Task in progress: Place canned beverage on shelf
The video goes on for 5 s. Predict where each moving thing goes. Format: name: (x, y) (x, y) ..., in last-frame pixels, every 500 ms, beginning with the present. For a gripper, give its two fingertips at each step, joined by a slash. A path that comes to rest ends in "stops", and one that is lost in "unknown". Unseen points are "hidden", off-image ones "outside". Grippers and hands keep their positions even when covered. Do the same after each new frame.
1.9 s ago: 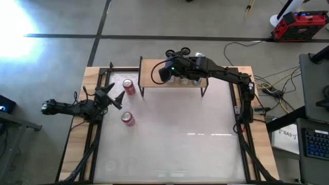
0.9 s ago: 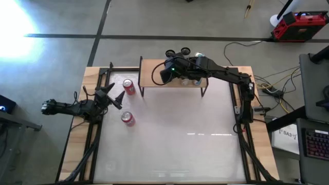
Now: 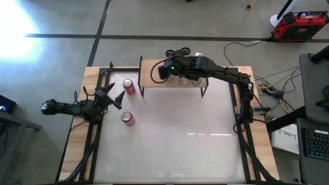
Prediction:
robot's right gripper: (164, 66)/(176, 62) (162, 66)/(175, 62) (162, 65)/(175, 61) (163, 64)/(175, 61) (165, 65)/(173, 62) (165, 66)/(174, 64) (167, 67)/(176, 64) (167, 67)/(177, 64) (167, 63)/(178, 60) (179, 60)/(191, 57) (180, 66)/(194, 64)

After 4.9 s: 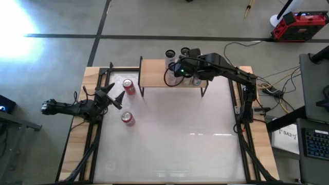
robot's right gripper: (181, 65)/(195, 63) (180, 69)/(194, 67) (180, 71)/(194, 69) (181, 70)/(195, 69) (180, 69)/(193, 68) (179, 70)/(192, 69) (177, 69)/(190, 69) (179, 68)/(193, 67) (185, 66)/(199, 64) (199, 72)/(210, 71) (197, 87)/(204, 85)

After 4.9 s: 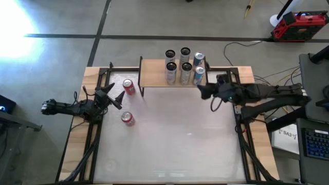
robot's right gripper: (197, 83)/(205, 82) (194, 110)/(196, 104) (196, 114)/(196, 102) (204, 110)/(205, 99) (206, 108)/(208, 98) stops

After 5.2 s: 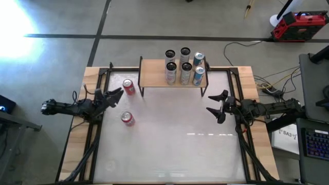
robot's left gripper: (121, 88)/(123, 90) (121, 86)/(122, 89) (123, 83)/(131, 87) (116, 90)/(130, 92) (119, 90)/(132, 90) (122, 86)/(134, 81) (124, 87)/(131, 76) (131, 87)/(133, 76) (130, 89)/(131, 78) (128, 90)/(129, 80) (127, 88)/(129, 80)

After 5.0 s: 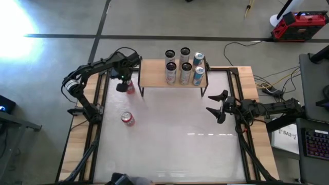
robot's left gripper: (127, 88)/(129, 80) (124, 85)/(132, 81) (123, 84)/(132, 83) (120, 84)/(132, 82) (116, 81)/(128, 79) (117, 78)/(129, 75) (118, 78)/(130, 76) (116, 81)/(129, 79) (118, 84)/(130, 82) stops

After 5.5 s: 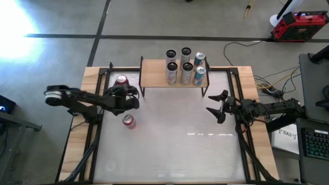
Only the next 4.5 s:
red soda can: (123, 83) (125, 73) (134, 67) (144, 64) (150, 62) stops
robot's left gripper: (119, 81)/(128, 80) (118, 70)/(128, 71) (127, 63)/(137, 64) (140, 63)/(150, 64) (145, 59)/(155, 59) (147, 57)/(156, 57) (146, 57)/(157, 57) (143, 56)/(157, 56) (133, 66)/(149, 67) (136, 92)/(148, 95)

